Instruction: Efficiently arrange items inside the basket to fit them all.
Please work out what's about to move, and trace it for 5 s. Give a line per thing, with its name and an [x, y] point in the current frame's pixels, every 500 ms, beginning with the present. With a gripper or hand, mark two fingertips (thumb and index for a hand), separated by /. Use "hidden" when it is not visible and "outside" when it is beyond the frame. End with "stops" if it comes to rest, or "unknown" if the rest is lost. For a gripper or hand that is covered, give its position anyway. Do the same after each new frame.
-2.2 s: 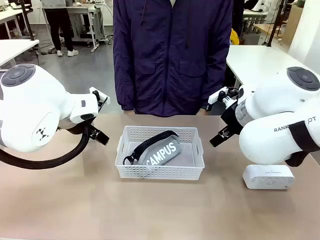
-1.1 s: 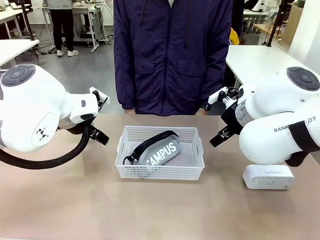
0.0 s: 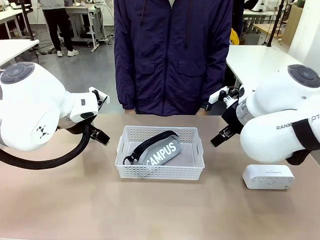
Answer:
gray CAMPUS pencil pouch: [157, 151] [157, 151] [157, 151] [157, 151] [160, 147] [174, 142] [184, 148] stops
hand on the left: [136, 118]/[132, 124] [136, 117]/[132, 123] [136, 117]/[132, 123] [140, 114]/[136, 120] [150, 122]/[142, 130] [176, 132]/[166, 146] [190, 141]/[182, 157] [154, 114]/[149, 121] [131, 113]/[127, 118] [121, 118]/[117, 124] [124, 117]/[120, 123]
hand on the right: [195, 117]/[199, 123] [195, 117]/[199, 123] [195, 117]/[199, 123] [185, 114]/[189, 119] [172, 113]/[175, 120] [172, 115]/[180, 123] [181, 124]/[192, 131] [186, 115]/[191, 119] [186, 115]/[190, 119] [187, 116]/[190, 122] [188, 116]/[192, 122]
robot's left gripper: [106, 143]/[89, 133] [101, 134]/[86, 126] [10, 108]/[22, 114] outside outside outside stops
robot's right gripper: [229, 133]/[212, 144] [241, 124]/[222, 129] [307, 104]/[308, 92] outside outside outside outside outside outside [305, 139]/[307, 149] [287, 135]/[277, 142]

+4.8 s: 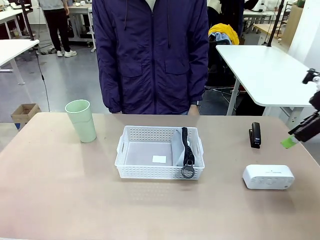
hand on the left: [122, 118]/[118, 124] [126, 116]/[122, 122] [139, 116]/[135, 121] [143, 114]/[139, 119] [139, 115]/[135, 121] stops
hand on the right: [187, 116]/[191, 122] [189, 116]/[193, 122] [199, 116]/[203, 122] stops
robot's right gripper: [291, 137]/[284, 145] [289, 133]/[275, 139] [288, 135]/[275, 142] [290, 139]/[276, 149] [290, 141]/[277, 151] [280, 141]/[289, 162] [276, 147]/[293, 169] [274, 151]/[290, 173] [270, 156]/[285, 176] [265, 167]/[279, 186] [261, 173]/[274, 192]

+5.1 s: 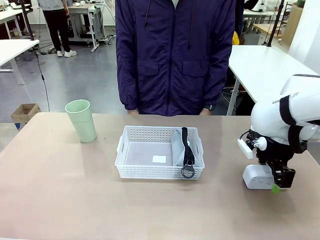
white rectangular speaker: [269, 177] [269, 177] [269, 177] [271, 173] [273, 162] [262, 145] [248, 135] [229, 133] [201, 130] [160, 126] [155, 135]
robot's right gripper: [261, 174]/[273, 192] [264, 181]/[269, 189] [265, 183]/[266, 185] [263, 178]/[269, 188] [271, 162]/[276, 172] [259, 136]/[256, 138] [249, 139]/[248, 140] [244, 141]/[242, 140] [190, 134]/[178, 131] [154, 134]/[140, 126] [160, 142]/[147, 137]

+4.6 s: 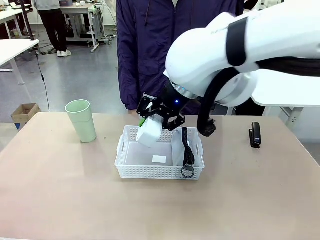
white rectangular speaker: [151, 125] [156, 137] [160, 149] [163, 154] [163, 154] [162, 154] [162, 154] [162, 154] [162, 154] [164, 153] [167, 153]
hand on the left: [139, 116]/[135, 122] [139, 116]/[135, 122] [139, 116]/[135, 122] [139, 116]/[135, 122] [138, 116]/[134, 122] [138, 116]/[134, 121] [138, 116]/[134, 121] [141, 114]/[137, 119] [145, 117]/[145, 125] [151, 134]/[154, 148] [152, 134]/[155, 151]
hand on the right: [199, 116]/[203, 122] [199, 116]/[203, 122] [199, 116]/[203, 122] [199, 116]/[202, 122] [199, 116]/[202, 122] [198, 116]/[202, 122] [198, 116]/[202, 122] [194, 115]/[198, 120] [175, 107]/[176, 116] [157, 113]/[160, 128] [157, 115]/[161, 129]
robot's right gripper: [154, 134]/[141, 126] [161, 145]/[148, 140] [164, 154]/[151, 151] [168, 159]/[155, 156] [170, 159]/[154, 155] [172, 159]/[152, 154] [171, 149]/[148, 143] [188, 130]/[164, 118] [262, 121]/[256, 93] [291, 126]/[300, 100] [292, 126]/[301, 100]

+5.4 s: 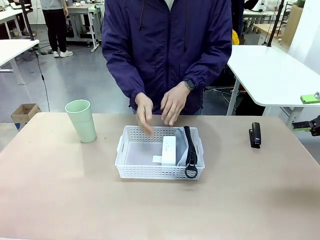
hand on the left: [150, 121]/[153, 136] [139, 120]/[139, 132] [128, 119]/[126, 127] [120, 118]/[116, 124] [121, 119]/[117, 125] [122, 118]/[118, 124] [130, 117]/[126, 123] [138, 116]/[134, 122] [141, 116]/[137, 121] stops
hand on the right: [162, 109]/[162, 119] [169, 111]/[171, 120] [176, 114]/[179, 121] [183, 116]/[187, 121] [186, 117]/[189, 123] [187, 117]/[191, 123] [194, 117]/[197, 123] [201, 117]/[204, 123] stops
robot's right gripper: [292, 126]/[301, 100] [292, 126]/[301, 100] [291, 126]/[300, 101] [282, 128]/[264, 114] [297, 131]/[269, 122] [296, 132]/[268, 123] [284, 127]/[259, 121] [272, 130]/[249, 126] [267, 137]/[245, 133] [267, 139]/[245, 135] [262, 141]/[248, 138]

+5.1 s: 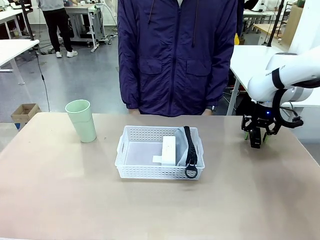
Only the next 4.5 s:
black stapler: [255, 135] [255, 135] [256, 138] [258, 146] [259, 153] [259, 155] [223, 146] [173, 136] [150, 141] [147, 153]
robot's right gripper: [255, 141]/[253, 141] [258, 141]/[250, 140] [258, 142]/[249, 140] [259, 131]/[250, 129] [262, 157]/[253, 157] [263, 159]/[252, 159] [233, 145]/[223, 148] [173, 135]/[162, 139] [153, 137]/[144, 141] [149, 154]/[141, 156]

